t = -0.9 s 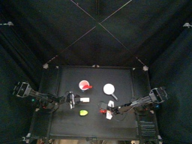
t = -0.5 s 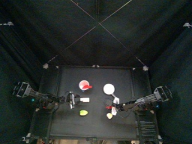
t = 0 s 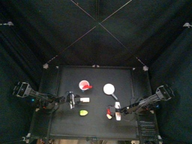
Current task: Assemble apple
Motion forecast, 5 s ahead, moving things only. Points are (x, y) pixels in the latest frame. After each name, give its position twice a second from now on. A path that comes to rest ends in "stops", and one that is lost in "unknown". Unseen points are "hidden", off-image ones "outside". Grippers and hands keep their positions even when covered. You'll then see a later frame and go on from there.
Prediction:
red toy apple half: (109, 112) (110, 115) (109, 115) (110, 115) (110, 115) (109, 115) (108, 115) (108, 115) (108, 114) stops
robot's right gripper: (111, 111) (112, 116) (111, 116) (111, 117) (111, 117) (111, 117) (110, 118) (109, 117) (109, 112) stops

